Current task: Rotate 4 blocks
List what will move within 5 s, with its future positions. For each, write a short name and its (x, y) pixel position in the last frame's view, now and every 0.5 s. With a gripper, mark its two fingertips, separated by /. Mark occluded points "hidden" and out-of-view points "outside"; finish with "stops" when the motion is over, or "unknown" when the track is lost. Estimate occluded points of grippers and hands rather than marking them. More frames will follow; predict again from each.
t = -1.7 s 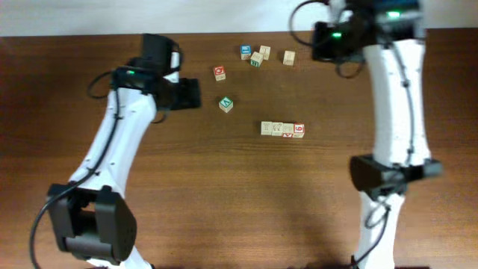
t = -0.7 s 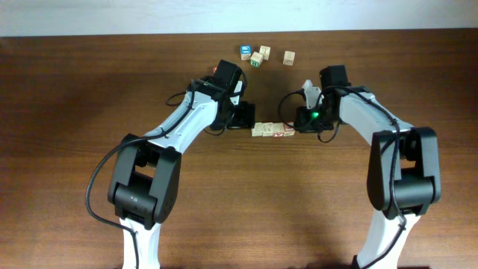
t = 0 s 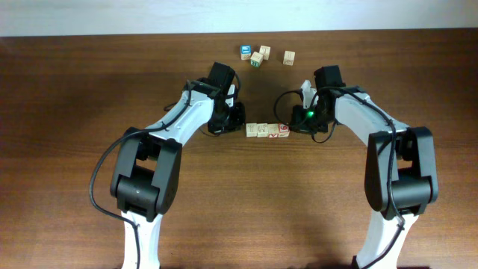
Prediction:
robot's right gripper: (290, 128)/(292, 128) (290, 131)/(291, 131) (290, 132)/(291, 132) (290, 132)/(291, 132) (303, 129)/(304, 129) (298, 131)/(298, 131) (292, 130)/(292, 130) (291, 131)/(291, 132) (292, 133)/(292, 133) (289, 134)/(289, 134) (286, 134)/(286, 134)

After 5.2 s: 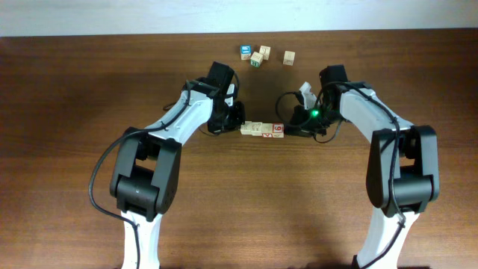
plain wooden letter block: (257, 129) (252, 125) (250, 124) (246, 123) (243, 123) stops
wooden block with red V: (267, 130) (262, 123) (258, 120) (253, 119) (245, 118) (242, 118) stops
wooden block with red 6: (278, 131) (273, 120) (267, 117) (260, 114) (247, 113) (243, 114) stops
robot's left gripper: (242, 127)/(242, 127) (238, 127)/(238, 127) (236, 128)/(236, 128) (235, 130)/(235, 130) (238, 130)/(238, 130) (220, 125)/(220, 125) (220, 126)/(220, 126) (217, 126)/(217, 126) (171, 80)/(171, 80) (142, 95)/(185, 99) (142, 95)/(185, 99)
robot's right gripper: (285, 132)/(285, 132) (279, 120)/(279, 120) (273, 116)/(273, 116) (262, 112)/(262, 112) (250, 111)/(250, 111) (245, 112)/(245, 112) (242, 112)/(242, 112) (243, 98)/(243, 98) (314, 56)/(333, 55) (370, 65)/(429, 59) (359, 81)/(414, 73)

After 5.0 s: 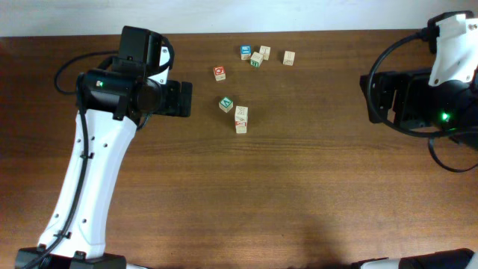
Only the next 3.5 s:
robot's left gripper: (142, 95)/(185, 99) (142, 95)/(185, 99) (141, 95)/(184, 99) (141, 95)/(184, 99) (87, 136)/(136, 132) (104, 167)/(149, 164) (109, 171)/(151, 169) (109, 171)/(151, 169)
robot's right gripper: (359, 81)/(414, 73) (348, 98)/(398, 81) (329, 167)/(368, 159) stops

